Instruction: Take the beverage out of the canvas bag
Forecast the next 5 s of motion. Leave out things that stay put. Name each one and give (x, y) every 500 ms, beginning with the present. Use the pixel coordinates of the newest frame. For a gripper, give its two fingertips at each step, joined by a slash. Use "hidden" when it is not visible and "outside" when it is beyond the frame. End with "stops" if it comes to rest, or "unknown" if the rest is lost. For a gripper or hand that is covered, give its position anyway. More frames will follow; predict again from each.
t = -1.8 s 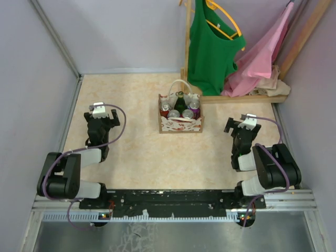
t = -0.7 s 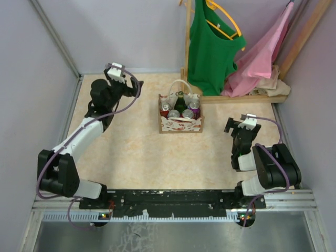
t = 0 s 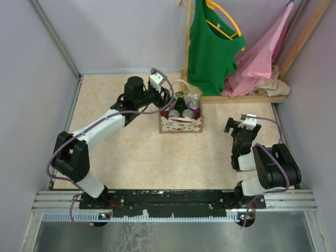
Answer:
robot's left gripper: (167, 90)/(176, 99) (169, 100)/(179, 112) (166, 103)/(176, 117) (171, 96)/(179, 112) (173, 104)/(178, 120) (174, 103)/(178, 118) (174, 99)/(178, 114) (174, 101)/(178, 115) (175, 99)/(178, 114) (175, 102)/(178, 117) (174, 105)/(178, 119)

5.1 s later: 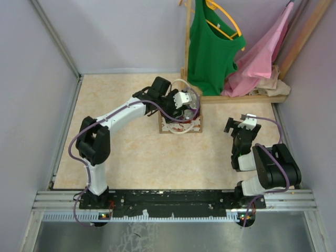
purple soda can: (174, 119) hidden hidden hidden (171, 101) (164, 91) (147, 87) (138, 101) (140, 113) stops
robot's left gripper: (174, 106)/(178, 120) (175, 111)/(178, 122) (175, 111)/(178, 121) (173, 109)/(178, 119) (173, 87)/(179, 98) (167, 77)/(174, 87) (144, 69)/(153, 76) (138, 88)/(147, 93) (139, 101)/(147, 104) (136, 101)/(145, 104) (132, 98)/(147, 103)

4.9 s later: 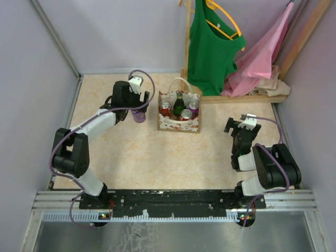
red cola can: (186, 119) (186, 119) (186, 119) (186, 119) (186, 119) hidden (186, 119) (186, 119) (187, 115) (187, 110) (142, 86)
robot's left gripper: (133, 99)/(148, 104) (146, 80)/(159, 88) (183, 95)/(193, 104) (184, 105)/(195, 114) (183, 112)/(191, 117) (179, 111)/(193, 117) (179, 112)/(193, 118) (182, 114)/(193, 118) (187, 111)/(196, 117) (185, 100)/(194, 109) (142, 77)/(154, 84)

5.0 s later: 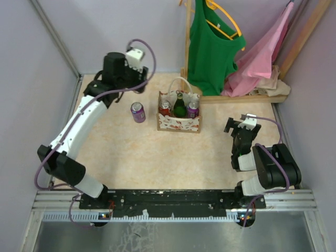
red cola can: (138, 84) (116, 105) (117, 110) stops
robot's left gripper: (135, 76)/(148, 82) (108, 99)/(121, 100) (111, 106)/(123, 105) (114, 108)/(125, 106) (112, 104)/(127, 102) (139, 79)/(155, 86) (175, 82)/(185, 95) (189, 90)/(194, 102) (189, 96)/(193, 109) (189, 97)/(194, 112) (189, 99)/(194, 113)

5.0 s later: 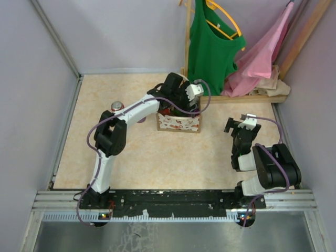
robot's left gripper: (189, 98)/(194, 113) (189, 98)/(195, 113) (185, 92)/(192, 108) (191, 85)/(197, 101) (197, 95)/(200, 109) (194, 97)/(198, 113) (193, 96)/(198, 113) (193, 98)/(198, 114) (192, 101)/(197, 116) (194, 104)/(198, 115) (194, 104)/(197, 116)

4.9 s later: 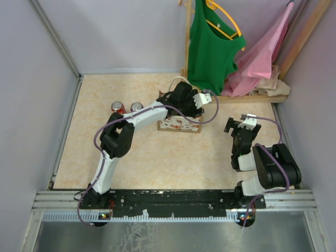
purple soda can: hidden (193, 106) (192, 93) (154, 88) hidden hidden (142, 128) stops
robot's left gripper: (194, 104)/(198, 115) (194, 97)/(199, 109) (192, 79)/(199, 93) (157, 67)/(169, 79) (122, 91)/(136, 96) (128, 116)/(141, 120) (133, 121)/(146, 125) (137, 121)/(150, 126) (137, 113)/(152, 119) (152, 82)/(167, 90) (174, 89)/(184, 99)

